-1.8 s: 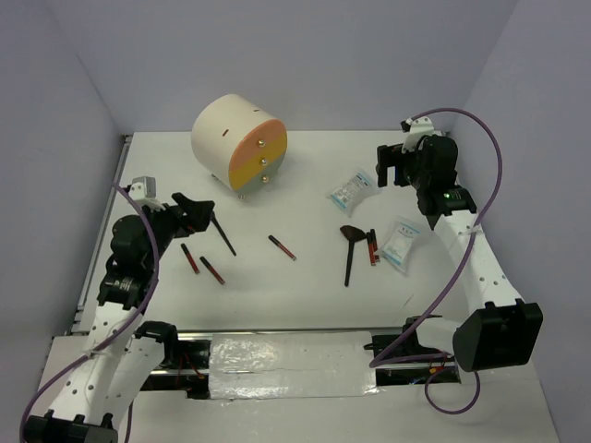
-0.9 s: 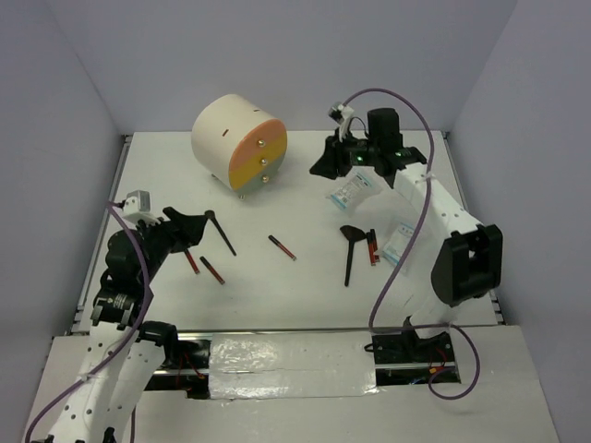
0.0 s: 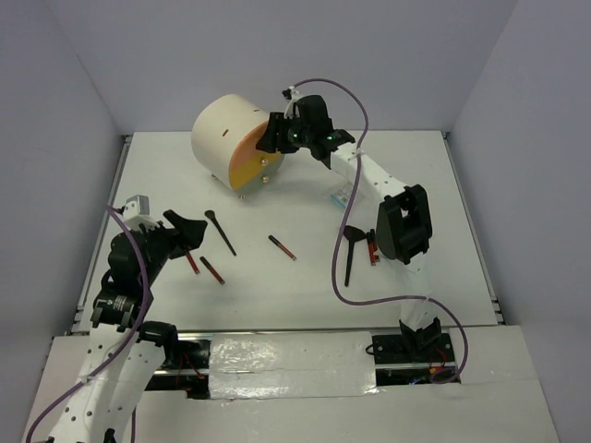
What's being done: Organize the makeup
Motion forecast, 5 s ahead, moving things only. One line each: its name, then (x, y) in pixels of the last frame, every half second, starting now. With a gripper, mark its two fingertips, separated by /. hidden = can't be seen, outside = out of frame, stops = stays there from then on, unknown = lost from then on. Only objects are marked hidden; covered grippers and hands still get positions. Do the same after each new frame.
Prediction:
orange drawer: (256, 140) (256, 140) (261, 146) (266, 151) stops
slim black makeup brush: (221, 232) (221, 232) (221, 232) (221, 232) (221, 232) (221, 232) (221, 232) (221, 232) (219, 235) (216, 224) (237, 170)
robot's left gripper: (184, 228)/(204, 221) (184, 228)/(204, 221) (186, 230)/(205, 222) (191, 230)/(210, 222) (191, 231)/(210, 222) (200, 234)/(210, 229) (212, 235)/(230, 228) (215, 239)/(228, 233) (218, 235)/(221, 233) (213, 224)/(215, 223) (229, 163)/(231, 164)
robot's right gripper: (256, 147)/(267, 147) (256, 144)/(262, 143) (270, 152)/(275, 152) (282, 165)/(288, 164) (278, 156)/(285, 155) (284, 163)/(299, 159) (317, 192)/(329, 173) (336, 196)/(350, 179) (337, 196)/(351, 179) (340, 211)/(345, 197) (342, 213)/(343, 208)

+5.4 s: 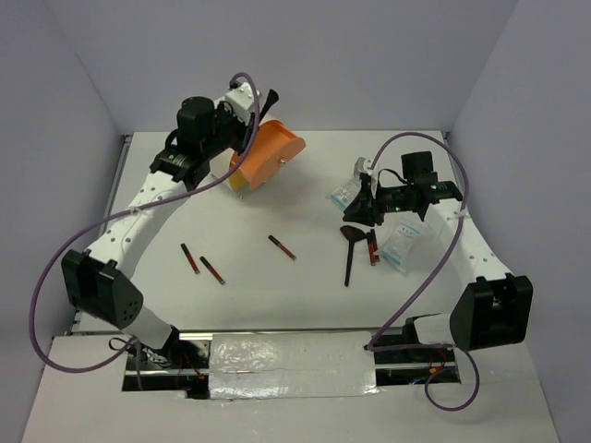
slim black makeup brush: (258, 119) (270, 131) (271, 151) stops
black fan makeup brush: (351, 252) (351, 252) (351, 252) (351, 252) (351, 252) (348, 252) (339, 241) (318, 166) (294, 127) (267, 129) (261, 130)
robot's left gripper: (255, 124)/(258, 126) (268, 136)/(270, 137) (261, 134)/(274, 144) (240, 129)/(252, 135) (190, 205)/(217, 203) (179, 224)/(204, 217) stops
robot's right gripper: (343, 218)/(344, 213) (343, 220)/(344, 214) (344, 222)/(346, 212) (341, 228)/(346, 220) (347, 248)/(360, 239) (345, 258)/(356, 253) (345, 259)/(348, 257) (316, 186)/(318, 184) (298, 133)/(298, 128) (268, 130)/(268, 125) (263, 136)/(263, 132)

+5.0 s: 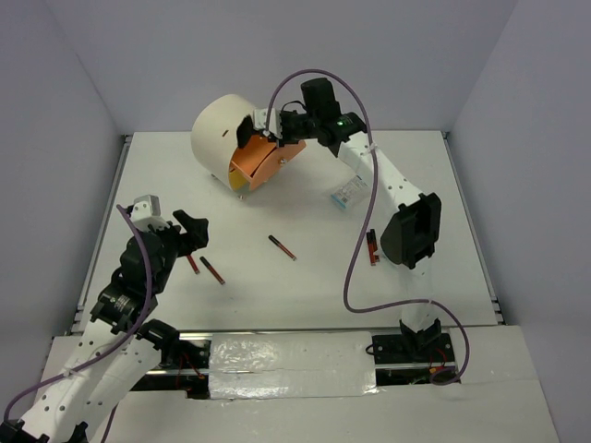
orange drawer: (268, 153) (268, 153) (268, 153) (268, 153) (268, 153) (267, 152) (259, 143) (255, 138) stops
black fan makeup brush: (261, 130) (262, 134) (257, 150) (256, 156) (256, 156) (255, 154) (248, 143) hidden hidden hidden hidden
robot's right gripper: (263, 136)/(263, 131) (266, 139)/(265, 133) (265, 140)/(265, 124) (274, 151)/(274, 151) (293, 190)/(293, 190) (282, 168)/(281, 165) (272, 162)/(267, 145) (270, 166)/(266, 136) (271, 174)/(271, 147) (267, 156)/(274, 149) (260, 164)/(271, 163)

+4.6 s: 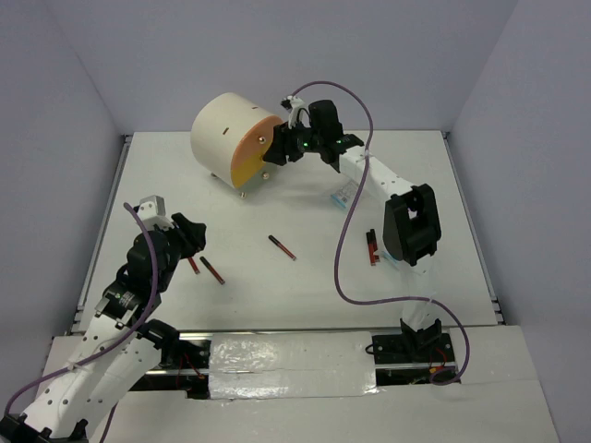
cream cylindrical drawer organizer: (237, 142) (237, 142) (237, 142) (237, 142) (237, 142) (237, 142) (239, 144) (245, 147) (251, 148) stops
orange drawer: (255, 138) (255, 138) (255, 138) (255, 138) (255, 138) (255, 138) (258, 141) (264, 143) (270, 146) stops
yellow drawer: (258, 159) (258, 159) (258, 159) (258, 159) (258, 159) (258, 159) (261, 161) (273, 165) (282, 169) stops
robot's left gripper: (189, 228)/(204, 224) (189, 230)/(206, 225) (190, 230)/(207, 225) (190, 230)/(207, 225) (191, 229)/(208, 224) (192, 230)/(209, 224) (193, 228)/(210, 223) (196, 226)/(213, 221) (196, 228)/(213, 222) (196, 229)/(214, 223) (202, 222)/(221, 218)
robot's right gripper: (263, 159)/(273, 153) (259, 164)/(270, 164) (259, 159)/(269, 159) (260, 156)/(268, 156) (258, 156)/(266, 156) (260, 157)/(265, 157) (266, 160)/(269, 160) (286, 171)/(289, 171) (296, 175)/(299, 175) (292, 178)/(296, 179) (296, 180)/(299, 180)

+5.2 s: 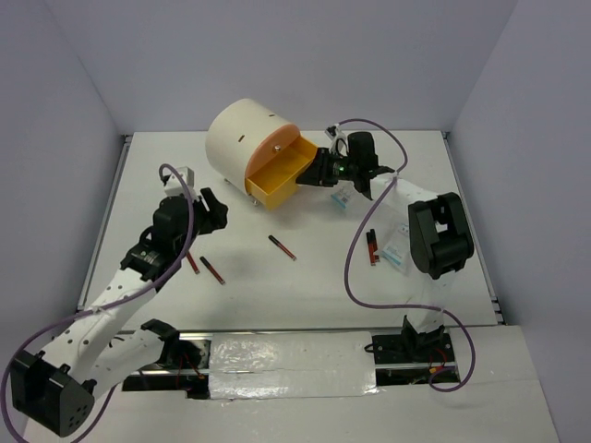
white and blue cotton pad packet: (353, 192) (353, 192) (353, 192) (353, 192) (353, 192) (353, 192) (355, 189) (360, 144) (297, 131) (280, 154) (281, 166)
robot's left gripper: (205, 209)/(225, 206) (211, 194)/(232, 193) (211, 192)/(232, 191) (203, 202)/(225, 200) (197, 226)/(218, 222) (192, 232)/(212, 226) stops
robot's right gripper: (298, 180)/(302, 181) (304, 185)/(307, 185) (302, 186)/(313, 187) (320, 199)/(334, 197) (348, 198)/(365, 204) (349, 188)/(363, 195) (357, 188)/(357, 189) (364, 151)/(364, 151) (314, 137)/(314, 137) (295, 152)/(295, 152) (300, 160)/(291, 147)

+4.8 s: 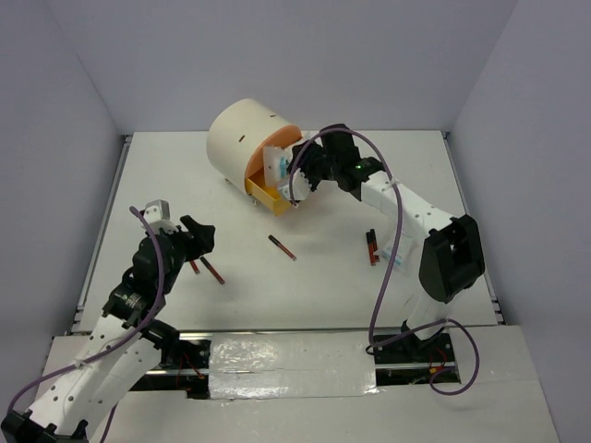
white and blue cotton pad packet: (400, 245) (400, 245) (400, 245) (400, 245) (400, 245) (403, 234) (360, 197) (293, 148) (295, 158) (295, 161) (292, 164)
robot's right gripper: (299, 159)/(293, 150) (298, 152)/(293, 135) (371, 185)/(384, 177) (417, 219)/(436, 225) (405, 241)/(417, 249) (411, 235)/(411, 235) (385, 177)/(385, 177) (308, 145)/(308, 145) (299, 156)/(299, 156) (301, 159)/(300, 158) (303, 171)/(293, 161)

